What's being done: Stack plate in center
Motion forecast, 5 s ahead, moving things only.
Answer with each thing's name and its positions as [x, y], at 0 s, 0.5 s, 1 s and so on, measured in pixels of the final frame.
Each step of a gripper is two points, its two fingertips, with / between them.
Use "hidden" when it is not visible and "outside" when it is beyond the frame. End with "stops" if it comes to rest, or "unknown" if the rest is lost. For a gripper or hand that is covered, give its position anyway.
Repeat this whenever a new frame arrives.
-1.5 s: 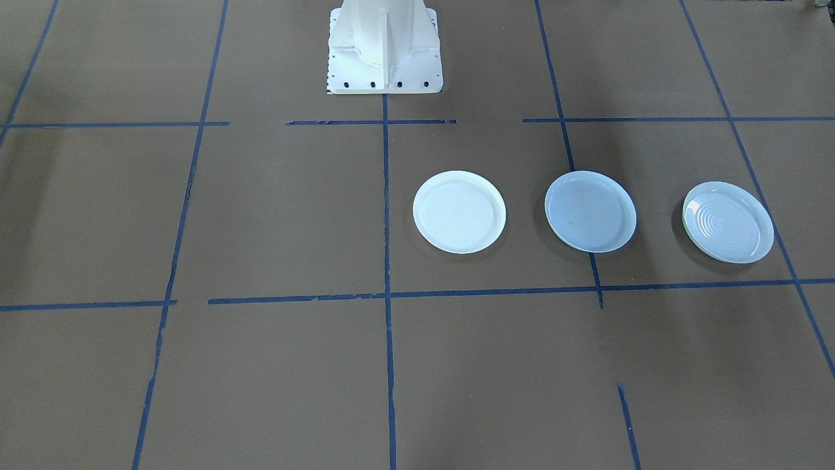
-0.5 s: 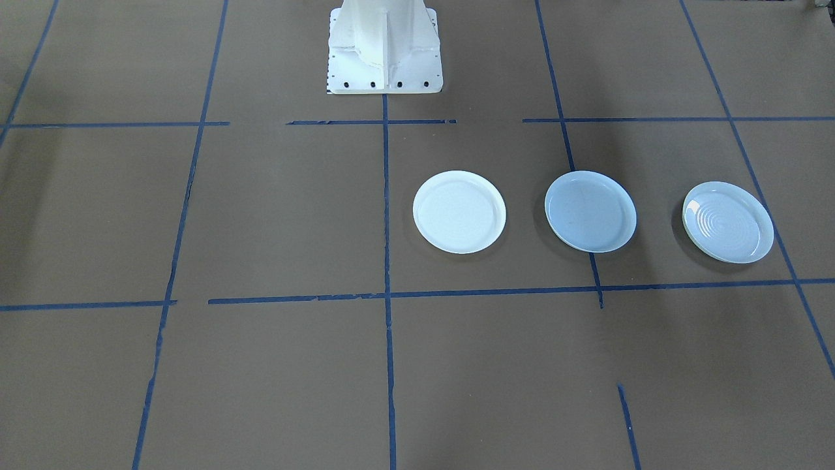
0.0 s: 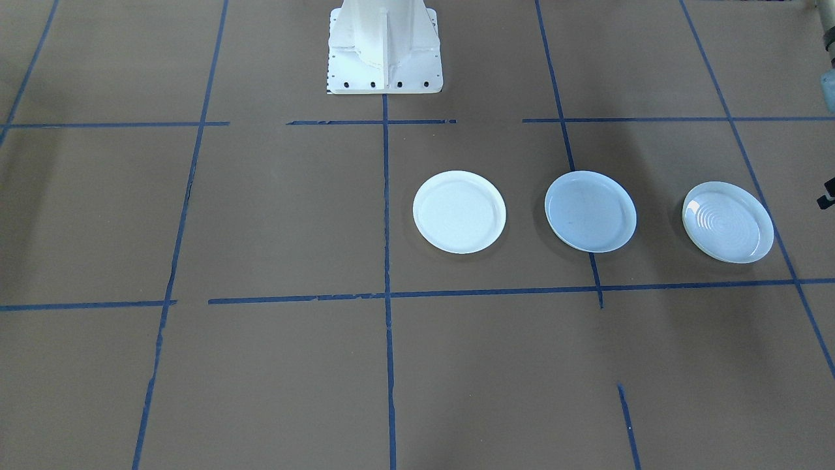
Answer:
light blue plate: [728, 222] [729, 219] [730, 216] [730, 213] [706, 201] [675, 202] [644, 205] [622, 208] [599, 210] [590, 211] [590, 211]
gripper: [818, 201]/[821, 206] [800, 205]/[802, 209] [781, 208]/[784, 212] [763, 211]/[766, 215] [743, 198]/[745, 202] [711, 195]/[714, 199] [679, 192]/[682, 196] [650, 195]/[653, 199] [621, 197]/[624, 202] [575, 201]/[579, 206] [517, 206]/[521, 211]

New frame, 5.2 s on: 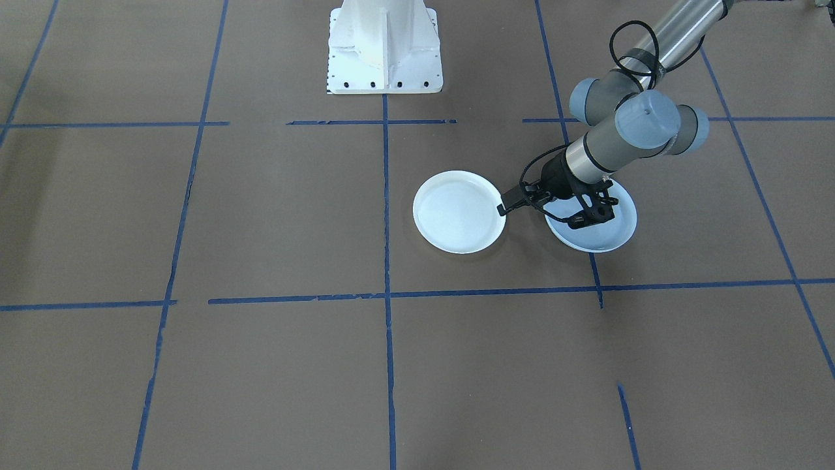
white plate: [459, 211] [458, 211] [457, 211] [466, 206] [506, 196] [566, 197] [608, 198] [601, 202] [595, 206] stops
gripper: [498, 208]/[502, 213] [497, 203]/[500, 208] [496, 198]/[498, 203] [505, 192]/[508, 197] [548, 185]/[550, 190] [606, 187]/[608, 192] [646, 189]/[649, 193] [644, 189]/[647, 193] [642, 188]/[645, 193] [641, 188]/[643, 193] outside

